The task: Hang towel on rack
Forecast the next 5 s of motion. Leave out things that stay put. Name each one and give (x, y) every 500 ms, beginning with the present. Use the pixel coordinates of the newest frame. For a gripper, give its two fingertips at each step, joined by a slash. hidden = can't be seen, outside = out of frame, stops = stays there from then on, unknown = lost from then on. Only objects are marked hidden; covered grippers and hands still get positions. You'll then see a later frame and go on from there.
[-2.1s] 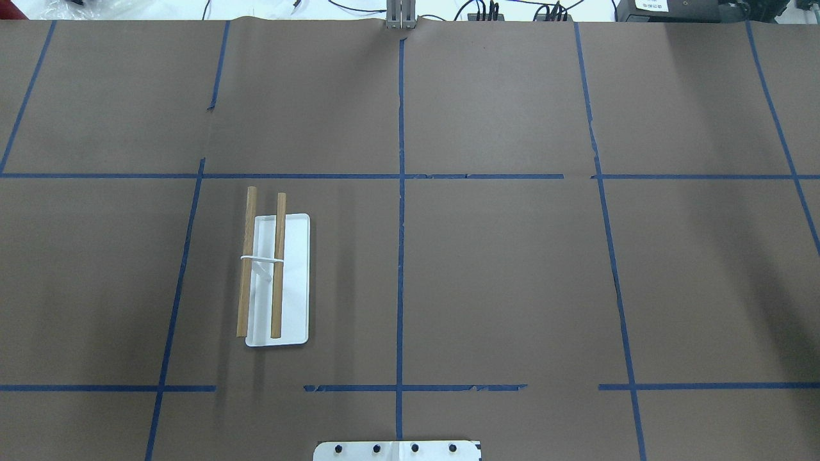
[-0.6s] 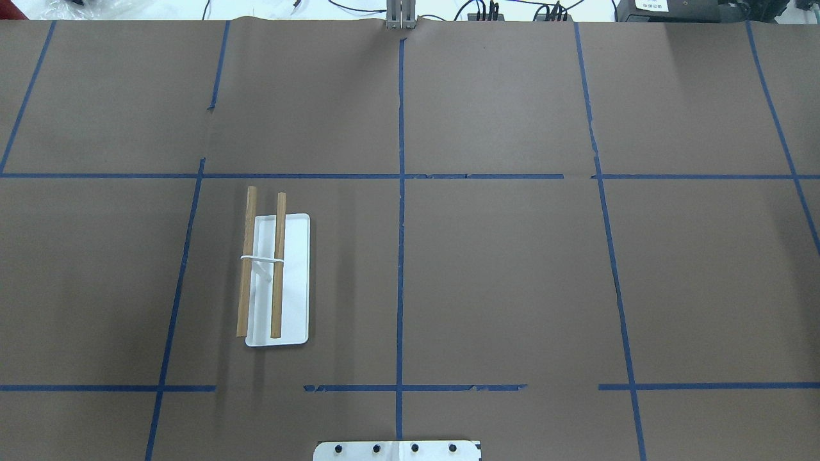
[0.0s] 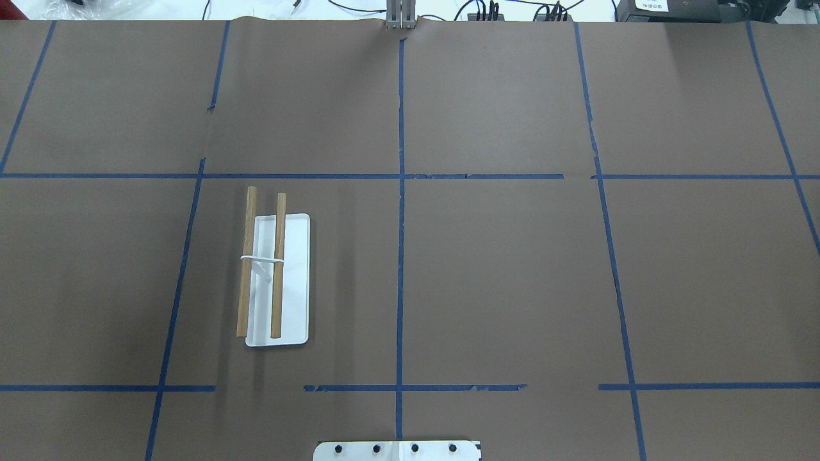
purple towel: hidden hidden hidden hidden hidden hidden hidden hidden (782, 214) (709, 212) (612, 209)
robot's left gripper: outside outside outside outside outside outside outside outside outside (87, 143)/(124, 130) (251, 168)/(293, 136)
robot's right gripper: outside outside outside outside outside outside outside outside outside (760, 162)/(761, 162) (599, 175)/(600, 174)

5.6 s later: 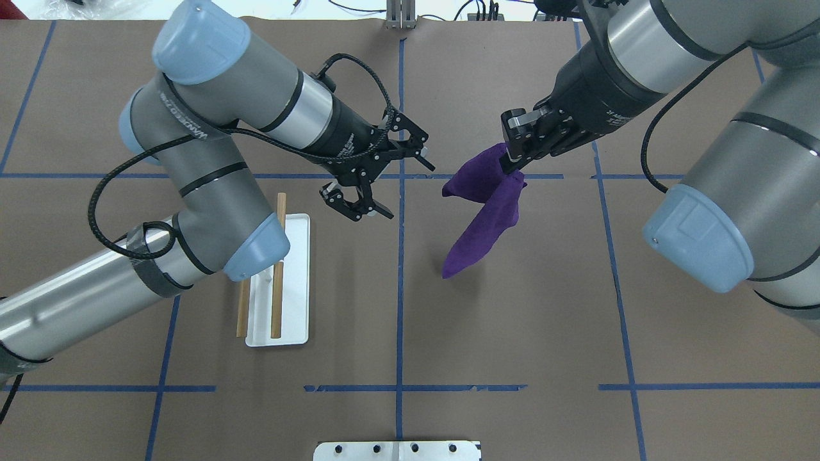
purple towel: (486, 206) (478, 209) (470, 213) (465, 220) (461, 226) (460, 220) (429, 238) (334, 241) (261, 232) (241, 232) (248, 236)
robot's left gripper: (389, 212)/(428, 168) (417, 206)/(453, 161) (439, 200)/(473, 153) (456, 195)/(483, 157) (476, 185)/(478, 183) (478, 185)/(478, 184) (429, 209)/(431, 208) (313, 214)/(314, 213) (214, 204)/(215, 204) (173, 218)/(174, 218) (165, 225)/(166, 224)
robot's right gripper: (507, 168)/(508, 167) (496, 166)/(498, 166) (490, 171)/(491, 170) (482, 176)/(483, 176) (481, 177)/(482, 177) (486, 169)/(498, 168) (564, 166)/(613, 162) (699, 162)/(750, 151) (727, 155)/(776, 144) (741, 151)/(790, 140) (748, 148)/(797, 138)

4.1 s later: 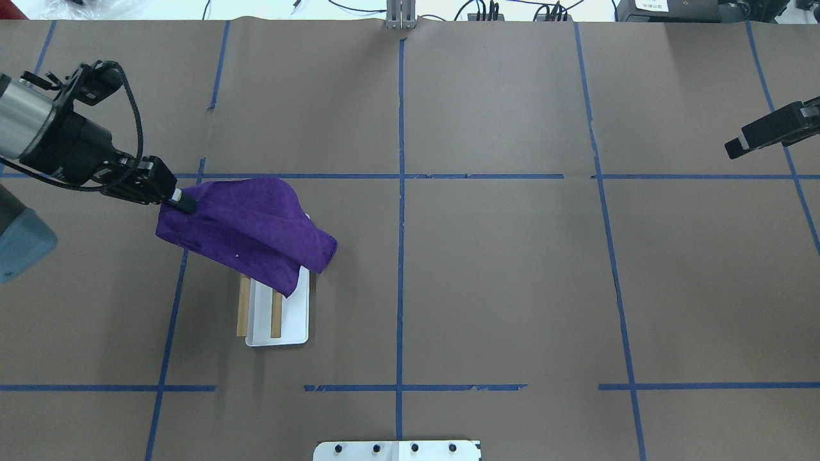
purple towel: (250, 232) (241, 233) (250, 237) (259, 237) (267, 238) (275, 238) stops
robot's left gripper: (196, 208)/(196, 208) (169, 221)/(170, 220) (159, 226)/(166, 225) (87, 218)/(121, 216) outside outside outside outside outside stops
robot's right gripper: (731, 154)/(780, 142) (744, 149)/(793, 138) (748, 149)/(798, 139) (789, 139)/outside outside outside outside stops

